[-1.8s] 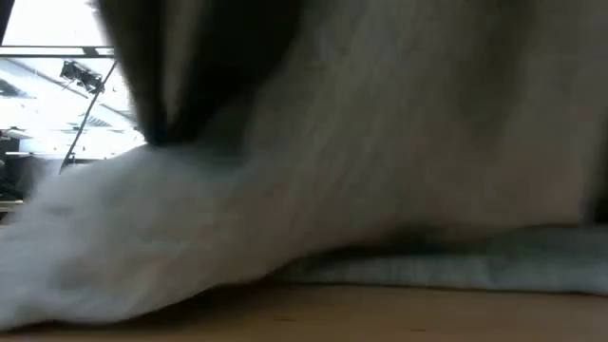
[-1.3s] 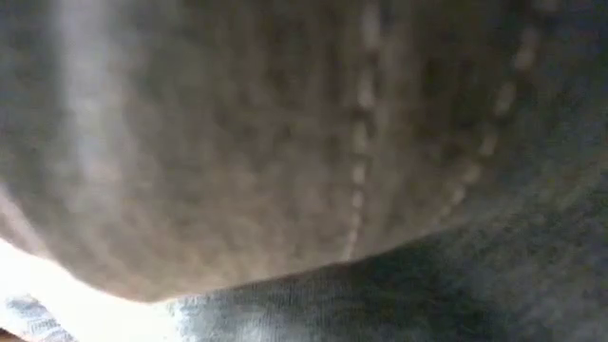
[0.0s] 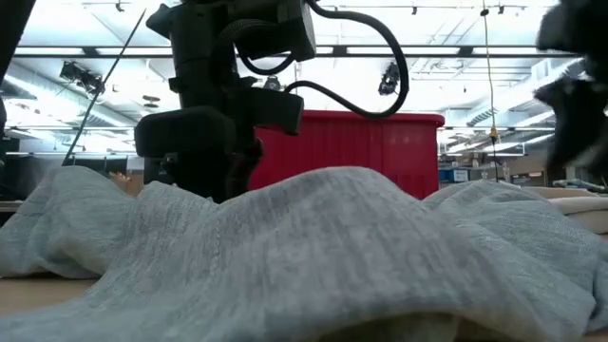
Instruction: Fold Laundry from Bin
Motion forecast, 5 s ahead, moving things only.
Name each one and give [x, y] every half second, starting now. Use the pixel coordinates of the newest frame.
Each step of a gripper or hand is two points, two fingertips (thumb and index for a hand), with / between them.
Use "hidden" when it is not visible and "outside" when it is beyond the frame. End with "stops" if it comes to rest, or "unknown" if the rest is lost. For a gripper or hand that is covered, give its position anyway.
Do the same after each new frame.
grey Reebok t-shirt: [315, 255] [315, 255] [315, 255] [315, 255] [311, 253] [300, 236] [296, 230] [296, 231] [296, 232] [299, 227] [309, 207]
robot's left gripper: [238, 230]/[222, 242] [263, 164]/[255, 161] [197, 202]/[192, 204] [214, 221]/[225, 214] [228, 240]/[233, 236] [246, 91]/[245, 89] [233, 75]/[232, 73] [237, 82]/[235, 80] [232, 86]/[231, 84] [226, 102]/[224, 99] [237, 62]/[236, 59]
robot's right gripper: [590, 178]/[549, 173] [512, 147]/[486, 147] [467, 193]/[454, 187] [450, 182]/[436, 181] [449, 179]/[432, 179] [416, 161]/[398, 160] [420, 223]/[389, 223] [411, 195]/[387, 194] [418, 230]/[388, 233] [426, 240]/[410, 239] [442, 125]/[442, 126]

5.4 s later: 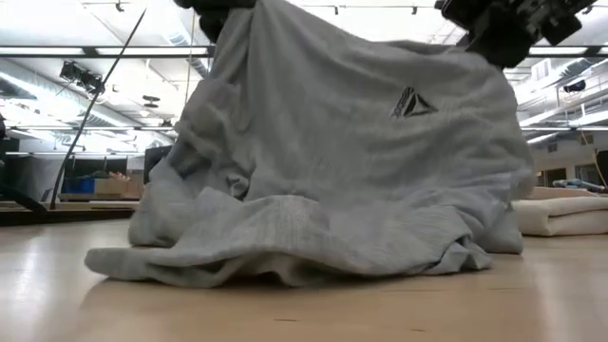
grey Reebok t-shirt: [330, 163] [338, 133] [344, 87] [299, 143] [294, 166] [288, 190] [283, 214] [248, 215] [213, 216] [183, 217] [169, 216]
robot's left gripper: [258, 8]/[256, 5] [288, 11]/[288, 10] outside outside [149, 62]/[146, 58] [136, 145]/[134, 144] [146, 156]/[144, 156] [206, 122]/[198, 101] [180, 221]/[165, 226] [123, 182]/[95, 179] [194, 162]/[181, 159]
robot's right gripper: [456, 67]/[455, 68] [409, 35]/[409, 35] [406, 16]/[406, 16] [485, 69]/[483, 70] [419, 126]/[416, 126] [380, 178]/[373, 179] [386, 143]/[373, 147] [434, 65]/[418, 88] [477, 88]/[446, 116] [474, 100]/[444, 125] [404, 194]/[385, 194]

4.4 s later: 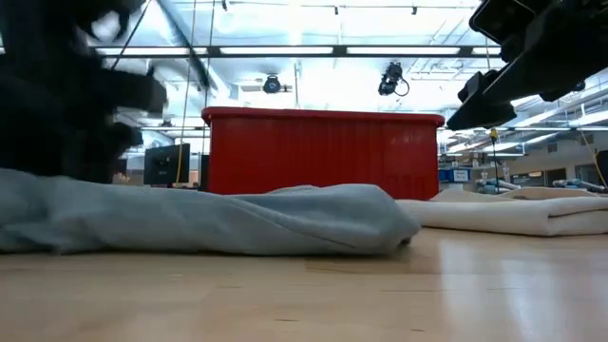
grey Reebok t-shirt: [185, 218] [172, 217] [158, 216] [145, 215] [132, 214] [119, 213] stops
robot's left gripper: [103, 219]/[73, 225] [194, 150]/[179, 144] [202, 163]/[192, 158] [264, 137]/[263, 130] [241, 221]/[246, 231] [202, 170]/[206, 181] [149, 158]/[153, 167] [148, 185]/[157, 191] [134, 168]/[147, 172] [137, 193]/[158, 188] [160, 215]/[164, 215]
robot's right gripper: [483, 103]/[450, 128] [419, 166]/[396, 173] [352, 232]/[349, 216] [342, 128]/[345, 131] [387, 93]/[378, 100] [407, 96]/[401, 102] [408, 90]/[403, 101] [407, 87]/[402, 99] [435, 102]/[427, 107] [414, 62]/[409, 79] [411, 96]/[407, 102]

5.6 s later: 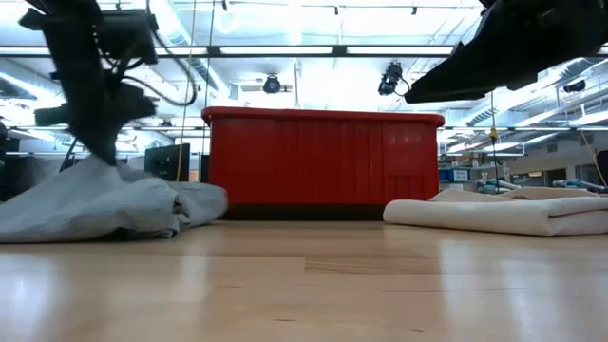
robot's left gripper: [113, 167]/[113, 167] [79, 190]/[88, 192] [124, 147]/[136, 149] [181, 160]/[188, 153] outside outside [240, 23]/[240, 12] [242, 71]/[242, 68] [246, 83]/[249, 83] [235, 118]/[242, 119] [224, 136]/[231, 140]
robot's right gripper: [413, 92]/[406, 100] [411, 80]/[404, 90] [413, 79]/[404, 91] [410, 80]/[402, 91] outside/[363, 9] [320, 5]/[324, 47] [292, 1]/[299, 44] [289, 57]/[299, 78] [298, 45]/[307, 55] [308, 99]/[318, 102] [318, 142]/[328, 142]

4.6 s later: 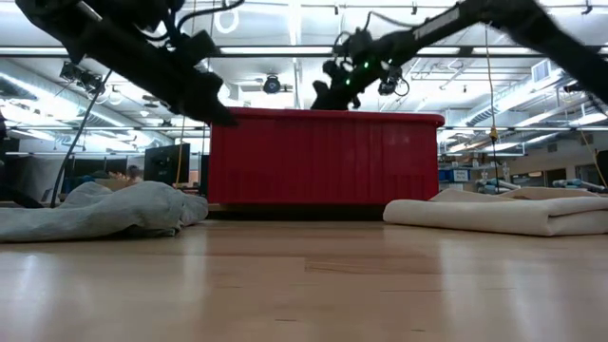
black garment: hidden hidden hidden hidden hidden hidden [316, 114] [318, 57] [392, 66] [514, 100] [575, 62]
human hand: outside [473, 15]/[416, 17] outside outside [488, 80]/[444, 65] [468, 28]/[425, 33] outside outside outside outside outside
robot's left gripper: [232, 122]/[239, 125] [225, 135]/[231, 139] [228, 130]/[235, 134] [229, 129]/[236, 132] [230, 128]/[237, 131] [230, 127]/[237, 130] [230, 127]/[237, 130] [231, 126]/[239, 128] [239, 120]/[245, 121] [241, 115]/[247, 113] [252, 78]/[258, 70]
robot's right gripper: [309, 108]/[319, 111] [323, 144]/[330, 143] [319, 128]/[319, 128] [313, 111]/[316, 111] [319, 165]/[329, 166] [320, 163]/[321, 163] [309, 76]/[310, 76] outside outside outside outside

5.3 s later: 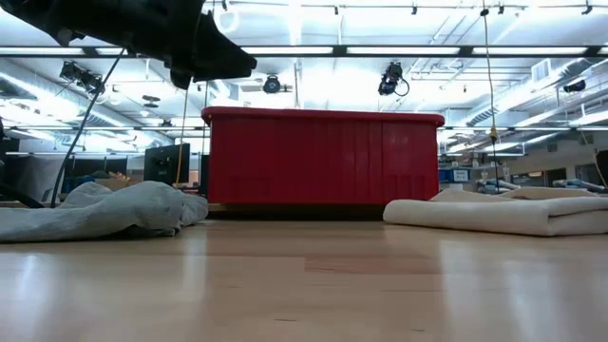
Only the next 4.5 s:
black garment: hidden [503, 143] [480, 226] [480, 226] [480, 226] [485, 226] [482, 226] [475, 226] stops
robot's left gripper: [252, 72]/[257, 65] [252, 73]/[257, 67] [258, 69]/[259, 58] [261, 147]/[262, 137] [327, 171]/[329, 169] [330, 226]/[336, 230] [326, 231]/[330, 236] [326, 176]/[328, 177] [284, 193]/[286, 194] [264, 222]/[265, 226]
robot's right gripper: outside [405, 7]/[397, 15] [379, 58]/[366, 71] [446, 95]/[420, 123] outside/[460, 51] outside/[532, 124] outside outside [516, 180]/[515, 182] [471, 158]/[468, 166]

